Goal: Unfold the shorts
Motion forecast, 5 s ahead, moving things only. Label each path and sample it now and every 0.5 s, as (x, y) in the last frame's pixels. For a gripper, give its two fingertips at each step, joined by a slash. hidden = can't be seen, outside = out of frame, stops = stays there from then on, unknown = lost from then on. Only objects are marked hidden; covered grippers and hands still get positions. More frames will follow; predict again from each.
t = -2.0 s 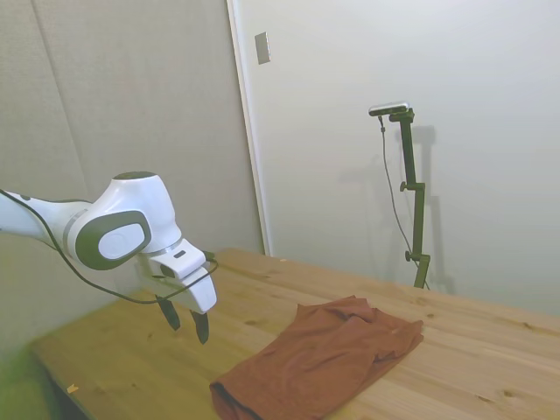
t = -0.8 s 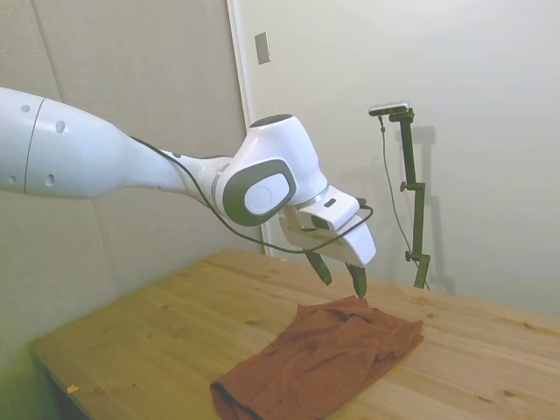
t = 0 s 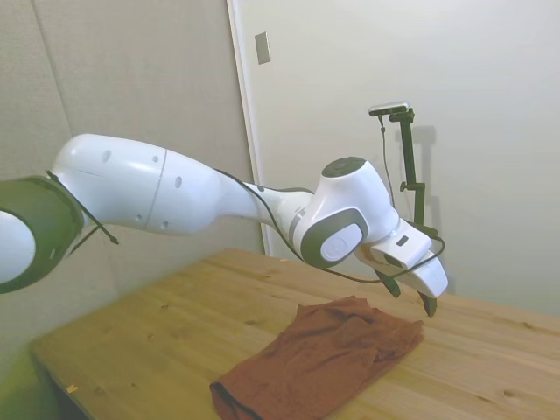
gripper: (431, 311)/(399, 294) (441, 325)/(410, 307) (433, 332)/(404, 313) (425, 331)/(401, 316) (421, 330)/(407, 321) (415, 321)/(414, 320) (377, 287)/(377, 287) (320, 268)/(320, 268) (301, 261)/(301, 261) (284, 259)/(284, 259) (279, 270)/(279, 270)

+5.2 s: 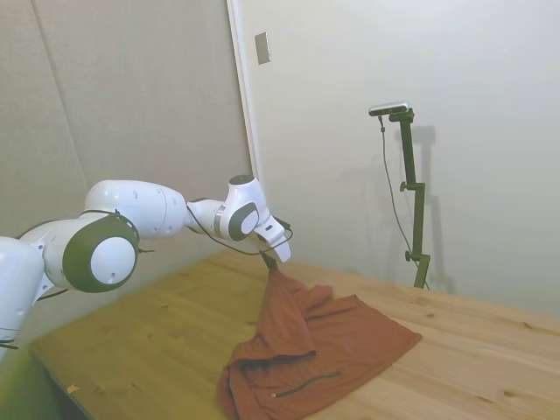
gripper: (274, 268)/(274, 268) (264, 274)/(264, 274) (264, 274)/(263, 274) (274, 273)/(266, 268) (280, 262)/(264, 254) (276, 262)/(258, 253) (275, 292)/(257, 280) (293, 322)/(274, 305) (315, 339)/(295, 318) (323, 347)/(302, 326) (321, 344)/(300, 324)

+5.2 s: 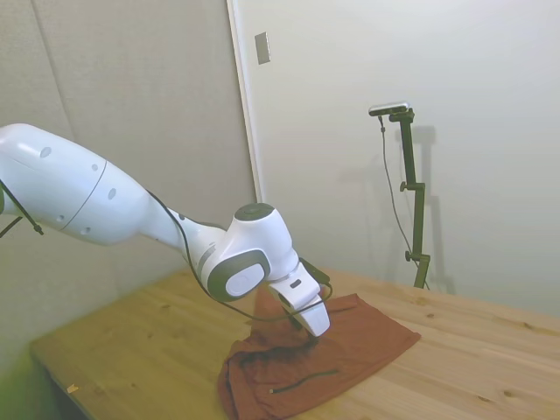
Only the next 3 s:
rust-brown shorts: (309, 348) (309, 348) (307, 348) (303, 347) (284, 339) (269, 339) (268, 340)
gripper: (316, 343)/(301, 328) (308, 345)/(301, 338) (299, 333)/(299, 333) (258, 304)/(258, 304) (194, 293)/(194, 293) (154, 315)/(154, 315) (154, 320)/(154, 320)

